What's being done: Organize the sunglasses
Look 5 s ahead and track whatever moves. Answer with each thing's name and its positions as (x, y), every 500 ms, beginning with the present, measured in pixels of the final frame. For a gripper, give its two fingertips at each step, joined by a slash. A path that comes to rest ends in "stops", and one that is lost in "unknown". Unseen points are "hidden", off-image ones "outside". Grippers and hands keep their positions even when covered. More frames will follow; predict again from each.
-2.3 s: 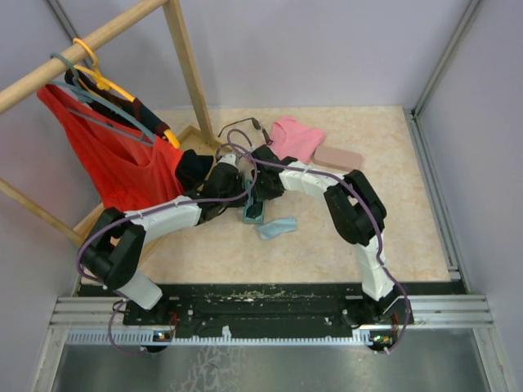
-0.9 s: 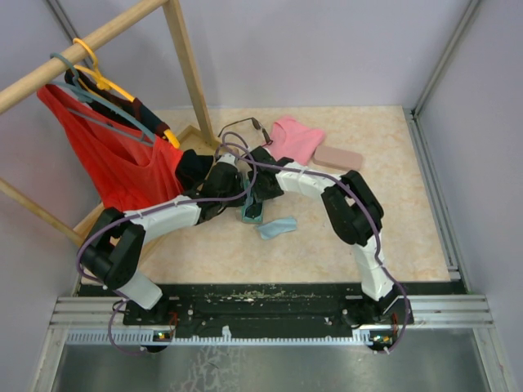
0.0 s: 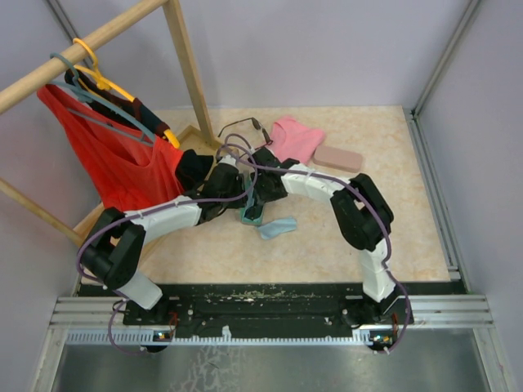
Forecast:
robot's left gripper: (239, 198)/(247, 198) (237, 196)/(251, 196) (237, 194)/(249, 194) (236, 197)/(246, 197) (232, 192)/(242, 192) (224, 187)/(233, 185) (228, 187)/(236, 185) (233, 188)/(237, 187) (237, 187)/(238, 187) (241, 187)/(242, 186) (244, 188)/(246, 187)
robot's right gripper: (262, 203)/(273, 199) (273, 204)/(281, 204) (271, 205)/(273, 205) (265, 206)/(266, 207) (260, 204)/(262, 204) stops

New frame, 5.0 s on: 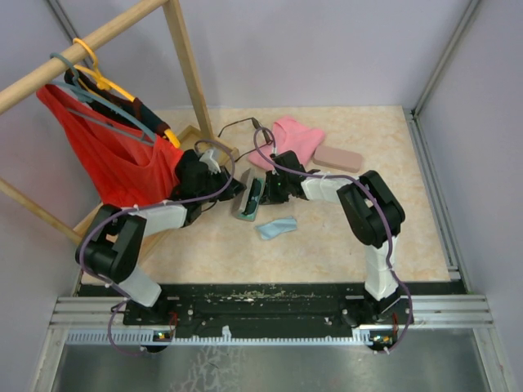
gray glasses case with teal lining: (248, 196) (248, 197) (248, 197) (248, 197) (248, 197) (248, 197) (248, 197) (230, 191) stops
robot's left gripper: (244, 188)/(246, 187) (246, 197)/(248, 197) (237, 195)/(241, 194) (236, 192)/(248, 191) (236, 185)/(254, 187) (236, 189)/(257, 196) (241, 193)/(258, 199) (221, 188)/(239, 193) (216, 182)/(238, 189) (233, 174)/(256, 180) (230, 200)/(254, 205)
robot's right gripper: (260, 203)/(261, 203) (260, 203)/(261, 203) (267, 202)/(269, 203) (280, 199)/(288, 199) (292, 211)/(305, 211) (296, 219)/(310, 219) (295, 221)/(309, 221) (294, 224)/(308, 224) (296, 225)/(311, 225) (315, 208)/(332, 211) (323, 175)/(341, 180)

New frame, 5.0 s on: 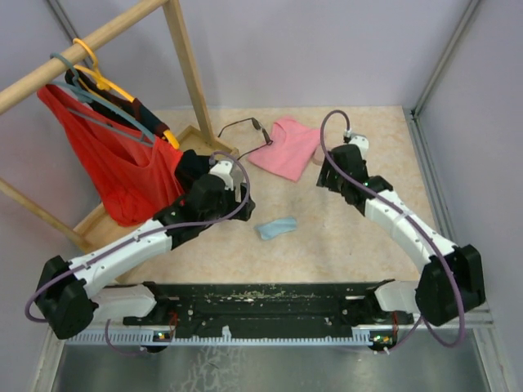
light blue cloth: (276, 228) (277, 228) (284, 227) (319, 223) (325, 223) stops
pink glasses case: (337, 158) (337, 158) (337, 158) (337, 158) (337, 158) (337, 158) (334, 167) (330, 180) (326, 192) stops
robot's left gripper: (231, 200)/(254, 204) (245, 226)/(265, 230) (264, 232)/(274, 234) (303, 227)/(308, 228) (284, 213)/(302, 221) (254, 209)/(276, 216) (248, 208)/(271, 215) (248, 209)/(271, 216) (248, 209)/(271, 217) (242, 210)/(265, 217) (237, 207)/(261, 214)
robot's right gripper: (322, 177)/(341, 181) (320, 169)/(338, 173) (323, 169)/(341, 173) (333, 164)/(352, 168) (333, 148)/(352, 153) (340, 139)/(356, 145) (338, 146)/(353, 153) (333, 167)/(348, 174) (323, 176)/(341, 180) (319, 183)/(337, 171) (314, 193)/(330, 176)

